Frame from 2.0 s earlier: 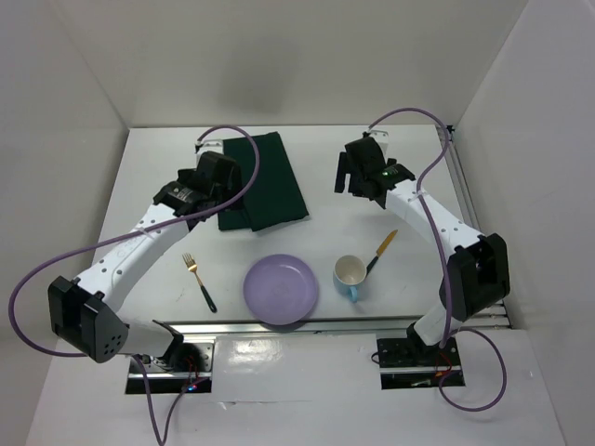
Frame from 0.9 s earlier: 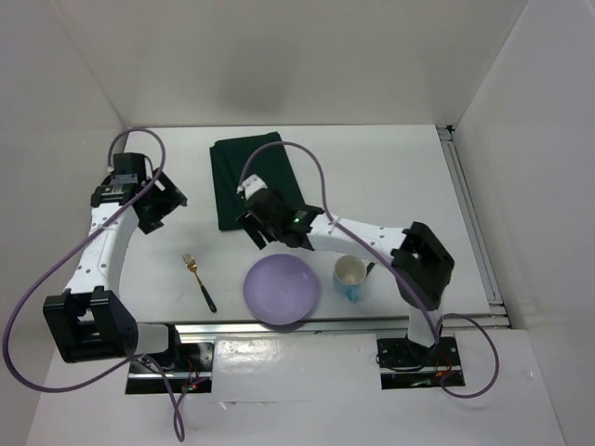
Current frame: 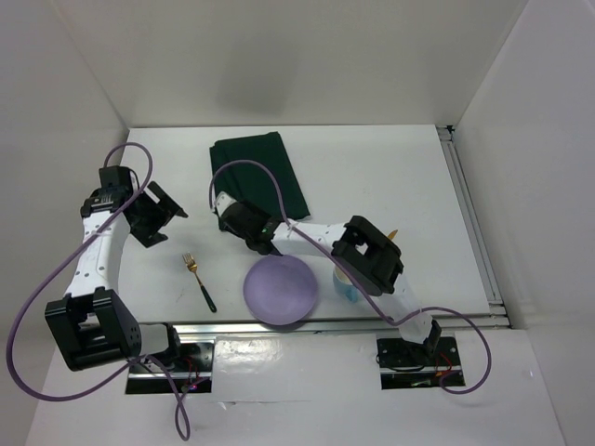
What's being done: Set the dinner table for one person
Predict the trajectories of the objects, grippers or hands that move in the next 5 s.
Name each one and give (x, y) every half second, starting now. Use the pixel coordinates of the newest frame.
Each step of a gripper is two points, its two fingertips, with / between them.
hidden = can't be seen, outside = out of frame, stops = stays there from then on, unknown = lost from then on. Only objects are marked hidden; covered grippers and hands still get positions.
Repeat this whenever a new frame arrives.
dark green cloth placemat: (258, 182) (258, 181) (258, 181) (258, 177) (258, 167) (302, 150) (295, 190) (293, 155) (284, 174) (288, 146) (288, 144)
robot's left gripper: (166, 236)/(185, 215) (178, 236)/(198, 215) (208, 245)/(227, 225) (222, 229)/(236, 213) (225, 212)/(225, 212) (222, 172)/(222, 172) (224, 217)/(224, 217) (199, 129)/(199, 129) (191, 124)/(191, 124) (205, 101)/(205, 101) (202, 126)/(202, 126)
robot's right gripper: (253, 228)/(261, 216) (255, 209)/(255, 209) (260, 203)/(261, 203) (262, 202)/(262, 202) (270, 172)/(270, 171) (370, 169)/(371, 170) (364, 206)/(364, 207) (383, 125)/(384, 125) (384, 115)/(385, 115) (373, 110)/(374, 110) (377, 129)/(378, 129)

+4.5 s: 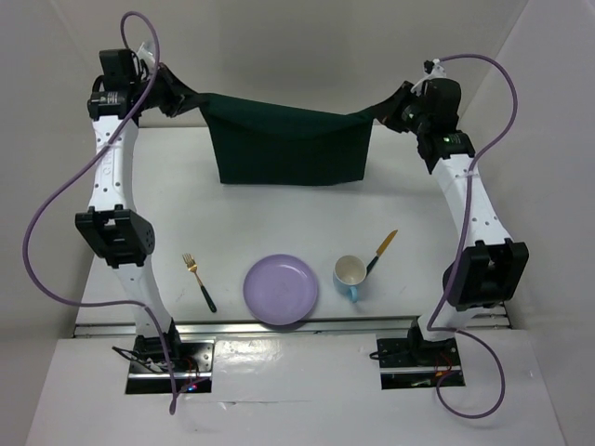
dark green cloth placemat: (288, 143) (288, 144) (288, 145) (290, 140) (293, 164) (292, 204) (292, 209) (292, 208) (293, 206) (293, 197) (293, 197)
robot's left gripper: (204, 99)/(204, 99) (201, 127)/(201, 127) (195, 118)/(195, 118) (209, 91)/(209, 91) (215, 131)/(215, 131) (200, 200)/(215, 180) (210, 182)/(226, 172) (224, 200)/(234, 195) (227, 191)/(237, 186) (227, 182)/(242, 174) (204, 159)/(227, 149)
robot's right gripper: (374, 108)/(374, 109) (378, 129)/(379, 129) (389, 109)/(389, 109) (374, 88)/(375, 88) (373, 133)/(374, 133) (367, 188)/(387, 197) (369, 173)/(371, 174) (354, 185)/(370, 189) (361, 191)/(361, 191) (350, 176)/(366, 183) (364, 162)/(389, 171)

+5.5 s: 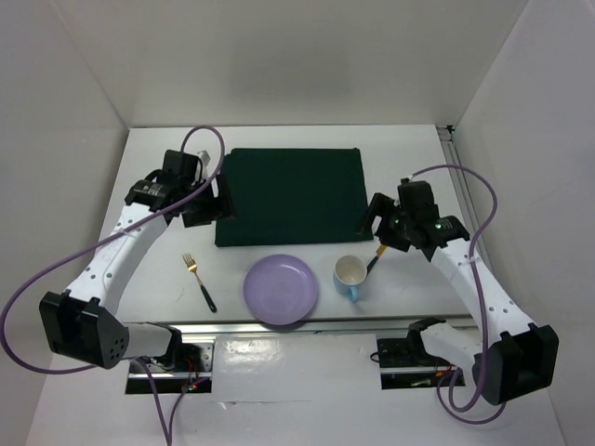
light blue mug: (350, 276) (350, 276) (349, 276) (352, 255) (329, 175) (337, 155) (345, 159) (343, 156) stops
purple plate: (281, 289) (281, 289) (281, 289) (281, 289) (281, 289) (281, 289) (281, 289) (281, 289) (281, 289) (282, 287) (288, 237)
robot's left gripper: (211, 221)/(237, 214) (215, 222)/(241, 216) (218, 224)/(243, 219) (217, 224)/(243, 219) (213, 227)/(240, 221) (211, 233)/(237, 226) (218, 251)/(245, 247) (227, 274)/(256, 271) (235, 288)/(258, 286) (247, 290)/(247, 290) (247, 214)/(247, 214)
robot's right gripper: (357, 229)/(381, 240) (352, 260)/(369, 268) (357, 268)/(365, 272) (367, 255)/(367, 255) (344, 171)/(345, 171) (352, 155)/(352, 155) (357, 159)/(358, 159) (341, 149)/(364, 157) (350, 134)/(377, 144) (380, 153)/(407, 165) (395, 177)/(421, 190)

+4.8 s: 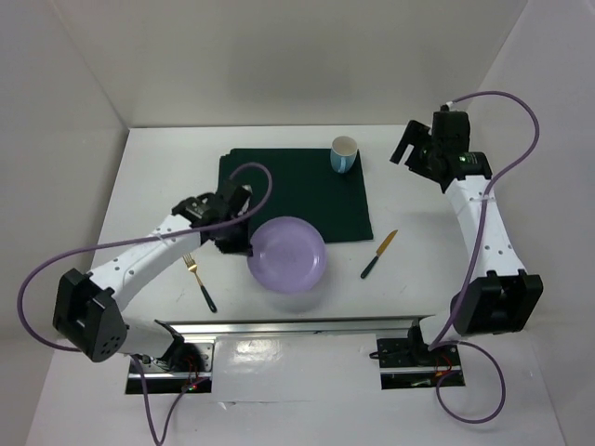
purple plate: (286, 255) (290, 214) (298, 189) (294, 191) stops
gold knife with dark handle: (379, 254) (379, 254) (379, 254) (379, 254) (379, 254) (380, 253) (380, 235) (362, 193) (346, 207) stops
robot's left gripper: (249, 252)/(249, 252) (256, 199)/(256, 199) (267, 196)/(267, 196) (265, 196)/(265, 196) (248, 200)/(272, 191) (233, 173)/(259, 164) (229, 182)/(256, 174) (223, 177)/(250, 169) (215, 181)/(243, 173) (213, 192)/(241, 185) (207, 205)/(235, 198)
robot's right gripper: (394, 157)/(421, 169) (388, 211)/(413, 224) (383, 235)/(406, 248) (378, 238)/(399, 253) (365, 256)/(382, 269) (368, 261)/(376, 266) (385, 257)/(385, 257) (356, 204)/(358, 204) (346, 215)/(349, 215) stops

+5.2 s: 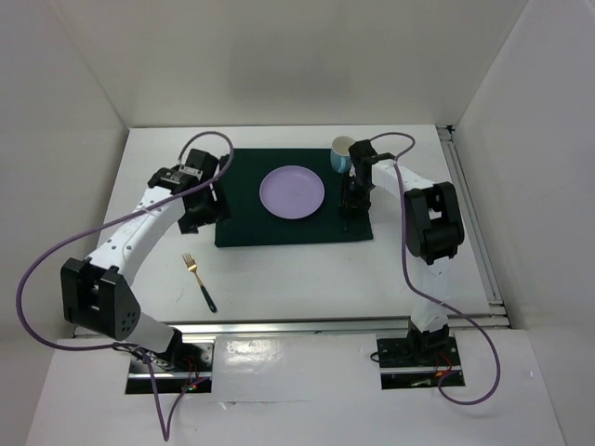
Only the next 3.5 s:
gold fork with dark handle: (200, 282) (200, 282) (199, 281) (205, 258) (238, 194) (242, 203) stops
robot's left gripper: (197, 230)/(224, 222) (185, 284)/(209, 269) (200, 295)/(210, 287) (197, 260)/(200, 258) (235, 201)/(238, 201) (240, 212)/(242, 212) (227, 209)/(251, 208) (206, 198)/(234, 196)
robot's right gripper: (339, 213)/(351, 215) (340, 206)/(364, 210) (351, 204)/(377, 208) (356, 205)/(382, 208) (364, 203)/(391, 207) (370, 209)/(398, 214) (372, 203)/(403, 211) (387, 187)/(418, 200)

